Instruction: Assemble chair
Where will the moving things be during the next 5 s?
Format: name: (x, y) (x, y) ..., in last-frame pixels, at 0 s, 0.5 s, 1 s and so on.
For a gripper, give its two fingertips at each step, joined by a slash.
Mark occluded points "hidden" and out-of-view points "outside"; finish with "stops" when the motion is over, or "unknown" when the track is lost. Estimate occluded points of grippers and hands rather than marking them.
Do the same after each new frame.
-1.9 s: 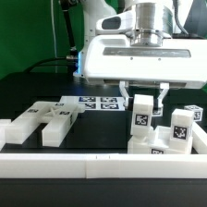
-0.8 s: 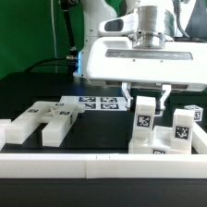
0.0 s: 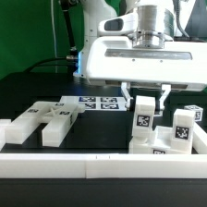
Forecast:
white chair leg with markers: (144, 119) (143, 121) (142, 122) (142, 122) (142, 122) (142, 122) (142, 122) (142, 122) (141, 122) (140, 122) (139, 122)
gripper: (135, 111)/(154, 112) (135, 112)/(153, 114) (133, 113)/(152, 115) (121, 113)/(160, 116) (120, 99)/(162, 101) (120, 99)/(161, 100) (119, 105)/(160, 105) (118, 108)/(158, 108) (119, 112)/(158, 112) (129, 113)/(147, 113) (127, 111)/(145, 113)

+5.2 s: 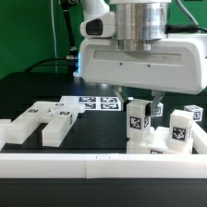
white chair leg with markers: (138, 122) (142, 123) (145, 125) (149, 125) (149, 125) (149, 125) (147, 125) (146, 125) (144, 125) (145, 125) (146, 125)
white chair seat with attached leg: (163, 142) (167, 143) (172, 144) (173, 144) (173, 144) (173, 144) (172, 144) (172, 144) (171, 144) (172, 144) (173, 144)
gripper: (132, 112)/(148, 115) (136, 113)/(148, 117) (141, 114)/(146, 118) (142, 113)/(147, 120) (133, 110)/(153, 119) (126, 111)/(160, 117) (125, 113)/(164, 116) (127, 115)/(164, 116) (135, 115)/(153, 116) (135, 115)/(150, 117) (139, 114)/(148, 118)

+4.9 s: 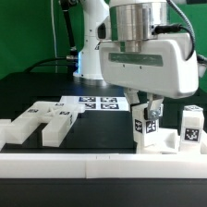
white chair leg with markers: (146, 125) (148, 126) (150, 127) (151, 127) (151, 127) (151, 127) (150, 126) (151, 127) (156, 127) (157, 128) (157, 128)
white chair seat with attached leg: (173, 144) (175, 143) (176, 143) (177, 144) (177, 144) (176, 144) (175, 144) (176, 143) (179, 142) stops
gripper: (138, 114)/(148, 118) (144, 114)/(147, 119) (146, 113)/(149, 120) (143, 111)/(163, 121) (136, 114)/(169, 121) (134, 116)/(170, 120) (143, 117)/(160, 119) (145, 116)/(158, 120) (155, 117)/(161, 121) (158, 117)/(159, 122) (155, 114)/(162, 125)

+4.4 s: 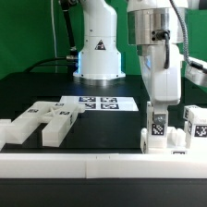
gripper: (158, 117)/(159, 122) (156, 115)/(160, 125) (150, 114)/(172, 124) (143, 115)/(178, 121) (138, 116)/(178, 120) (138, 117)/(173, 119) (147, 117)/(165, 119) (147, 117)/(163, 120) (150, 116)/(160, 120) (156, 115)/(157, 120) (159, 116)/(155, 120)

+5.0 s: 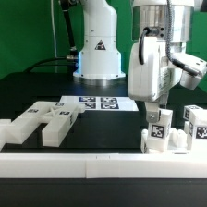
white chair leg with markers: (159, 131) (159, 131) (159, 131) (158, 131) (156, 130) (154, 130) (155, 129) (155, 129) (153, 128) (148, 128) (147, 127)
white chair seat with attached leg: (181, 143) (181, 143) (181, 143) (181, 143) (180, 143) (178, 143) (178, 143) (178, 142) (176, 142) (172, 143) (170, 143)
gripper: (159, 116)/(155, 120) (158, 114)/(156, 122) (152, 112)/(170, 123) (142, 113)/(174, 122) (137, 114)/(176, 121) (145, 116)/(166, 119) (149, 116)/(163, 120) (153, 115)/(161, 119) (155, 115)/(155, 119) (152, 114)/(148, 118) (150, 109)/(148, 120)

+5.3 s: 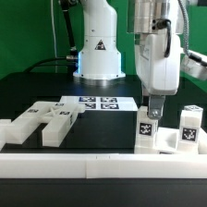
gripper: (148, 105)/(155, 115) (148, 102)/(155, 110) (145, 100)/(156, 108) (142, 98)/(163, 106) (137, 101)/(172, 106) (131, 102)/(171, 106) (122, 112)/(160, 116) (122, 122)/(159, 127) (121, 131)/(157, 137) (119, 139)/(154, 146) (117, 140)/(152, 147)

